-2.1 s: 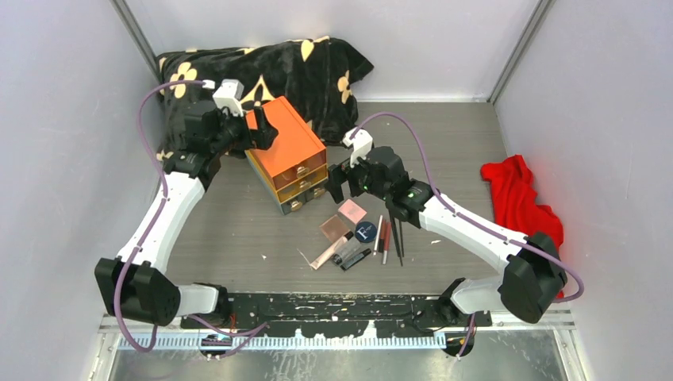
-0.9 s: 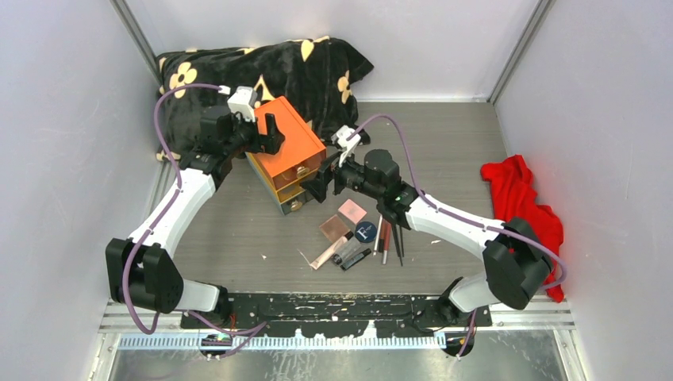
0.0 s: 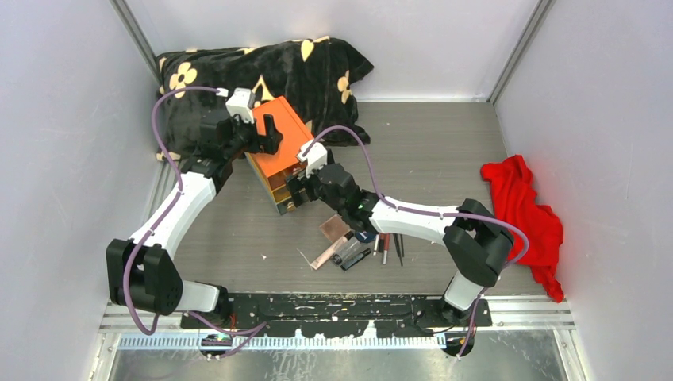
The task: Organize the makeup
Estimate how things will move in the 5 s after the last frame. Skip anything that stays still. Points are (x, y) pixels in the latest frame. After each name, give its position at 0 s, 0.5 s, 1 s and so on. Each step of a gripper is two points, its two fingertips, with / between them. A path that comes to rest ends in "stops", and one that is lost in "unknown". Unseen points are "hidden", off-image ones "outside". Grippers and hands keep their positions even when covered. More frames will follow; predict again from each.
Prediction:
clear plastic drawer with gold handle: (289, 153) (289, 153) (289, 153) (291, 156) (297, 165) (306, 172) (311, 178) (315, 181) stops
robot's right gripper: (288, 183)/(313, 166) (289, 181)/(314, 164) (293, 176)/(304, 168) (293, 178)/(304, 170) (303, 187)/(314, 179) (316, 198)/(327, 189) (322, 202)/(333, 193) (327, 205)/(338, 196) (335, 206)/(355, 191) (354, 206)/(383, 190) (366, 222)/(394, 212)

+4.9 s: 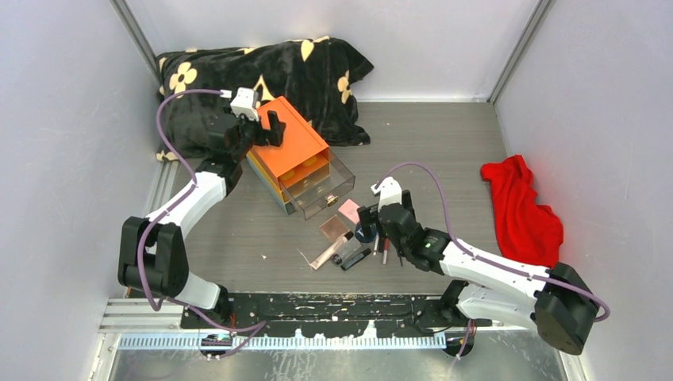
robot's right gripper: (365, 219)/(394, 208) (366, 226)/(389, 219) (358, 230)/(379, 222) (355, 235)/(377, 227) (359, 232)/(378, 226) (363, 226)/(382, 219) (357, 182)/(379, 173) (331, 173)/(351, 161) (312, 177)/(331, 164) (309, 174)/(329, 161) (308, 168)/(332, 152)

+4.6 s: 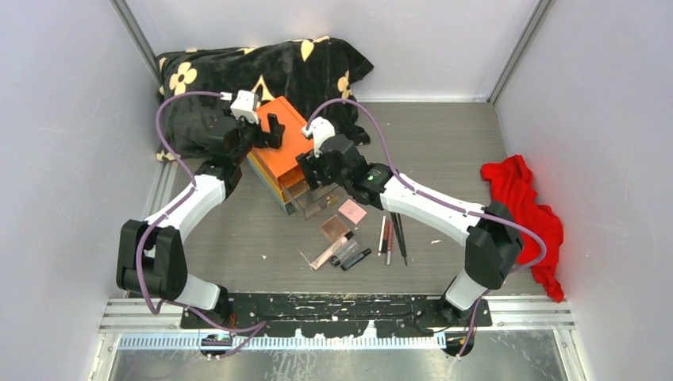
pink square compact: (352, 212) (352, 212) (352, 212) (352, 212) (352, 212) (352, 212) (352, 212) (353, 209) (354, 206) (365, 204) (372, 181)
robot's right gripper: (307, 172)/(329, 157) (314, 163)/(339, 147) (360, 180)/(389, 168) (365, 210)/(390, 199) (353, 212)/(377, 201) (349, 217)/(371, 205) (348, 216)/(369, 204) (347, 214)/(366, 204) (353, 211)/(364, 206) (363, 211)/(377, 206) (372, 198)/(388, 193)

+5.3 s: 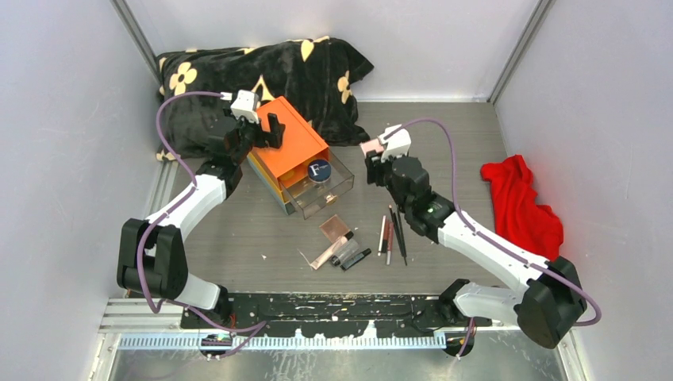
pink square compact: (371, 148) (346, 142) (323, 165) (321, 172) (322, 184) stops
robot's right gripper: (368, 159)/(385, 154) (341, 155)/(357, 146) (322, 175)/(336, 164) (319, 181)/(335, 167) (319, 180)/(339, 164) (347, 168)/(376, 154) (361, 218)/(387, 205) (343, 233)/(368, 218) (331, 242)/(355, 225) (323, 238)/(346, 221) (322, 240)/(345, 223)

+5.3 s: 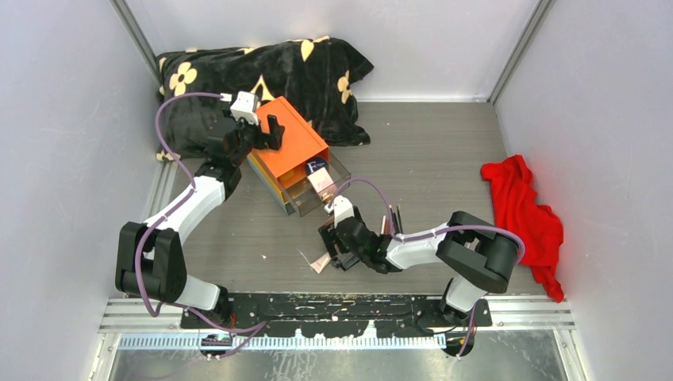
brown square palette: (334, 229) (339, 230) (356, 220) (340, 201) (324, 182) (312, 170) (308, 173) (304, 177) (302, 191) stops
robot's right gripper: (326, 239)/(346, 227) (332, 240)/(350, 228) (350, 227)/(371, 219) (362, 185)/(387, 179) (323, 160)/(347, 148) (310, 178)/(331, 162) (306, 183)/(326, 167) (303, 185)/(323, 169) (304, 190)/(329, 170) (327, 174)/(335, 168) (346, 197)/(346, 197)

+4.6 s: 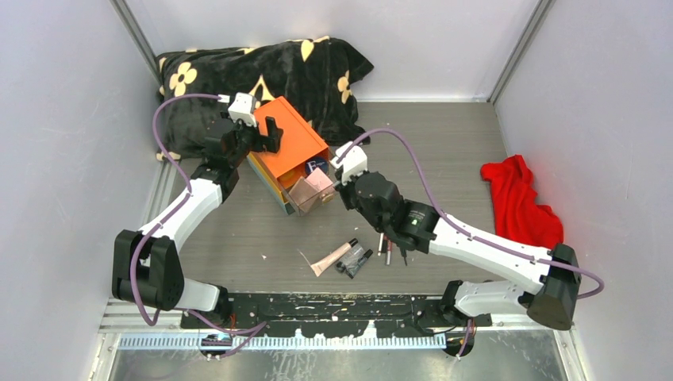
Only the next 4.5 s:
clear plastic drawer with gold handle: (312, 179) (312, 179) (308, 174) (294, 159) (290, 153) stops
pink square compact: (321, 183) (321, 183) (317, 177) (305, 164) hidden hidden hidden hidden hidden hidden
brown square palette: (303, 194) (303, 194) (300, 190) (290, 179) hidden hidden hidden hidden hidden hidden
robot's right gripper: (339, 178)/(339, 178) (343, 196)/(343, 196) (335, 186)/(335, 186) (318, 167)/(318, 167) (314, 167)/(314, 167) (324, 182)/(338, 174) (312, 206)/(332, 190) (297, 192)/(317, 176) stops

